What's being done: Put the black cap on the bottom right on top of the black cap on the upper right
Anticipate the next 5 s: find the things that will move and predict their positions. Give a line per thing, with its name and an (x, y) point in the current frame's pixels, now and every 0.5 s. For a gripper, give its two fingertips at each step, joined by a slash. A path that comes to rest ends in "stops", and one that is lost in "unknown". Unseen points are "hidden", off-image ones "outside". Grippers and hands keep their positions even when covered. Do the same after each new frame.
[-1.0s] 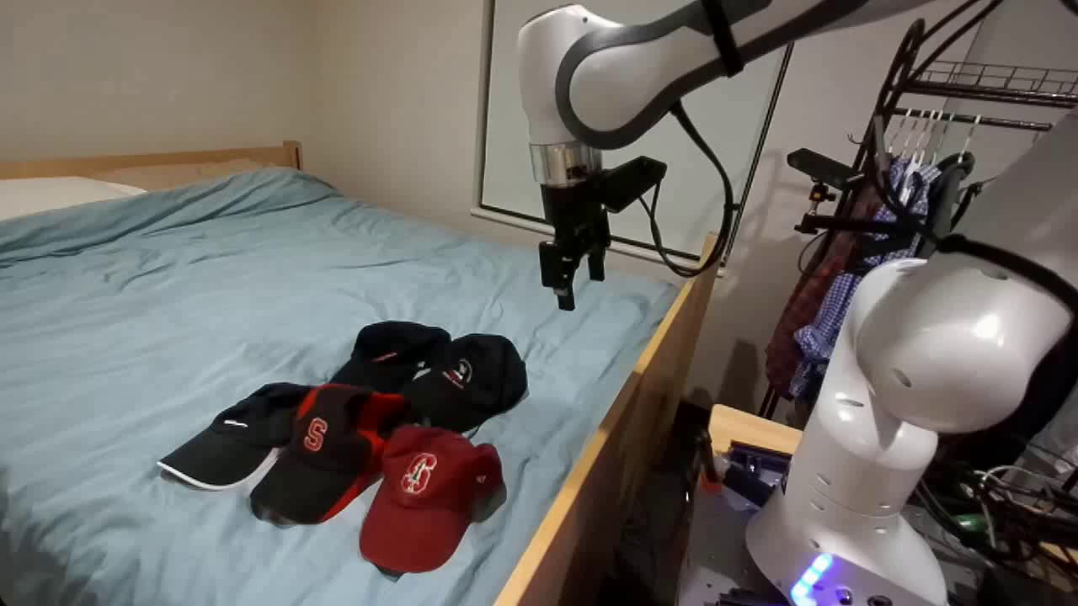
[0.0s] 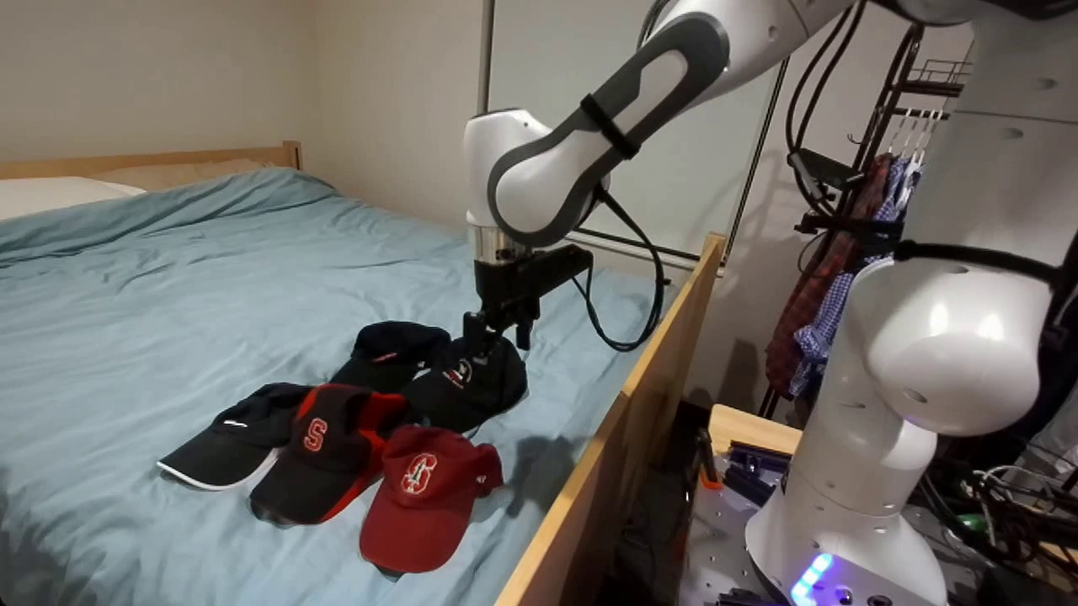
black cap with white logo: (467, 382) (467, 382) (467, 382) (467, 382) (467, 382) (467, 382) (467, 382) (465, 383) (468, 377) (459, 364) (418, 327)
gripper: (523, 348)/(489, 374) (492, 371)/(452, 398) (484, 371)/(444, 396) (463, 371)/(423, 396) (451, 380)/(412, 409) (451, 383)/(413, 411) (440, 386)/(407, 412) (426, 392)/(411, 403) (427, 362)/(422, 366) (424, 325)/(421, 327) (382, 269)/(380, 270)

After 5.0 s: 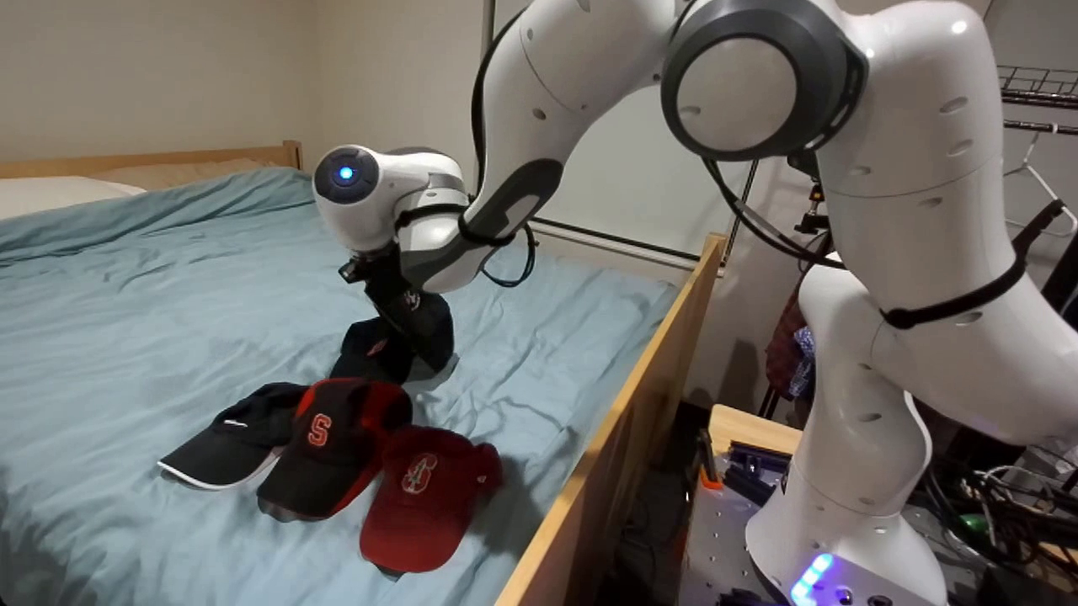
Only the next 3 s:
black cap with white logo: (418, 327) (414, 323) (409, 320) (410, 338) (401, 338) (398, 347) (401, 352)
gripper: (382, 269)/(380, 270) (374, 226)/(372, 228) (371, 265)/(370, 267) (373, 302)/(372, 305) (349, 312)/(349, 315) (341, 324)/(341, 326) (362, 338)/(363, 353)

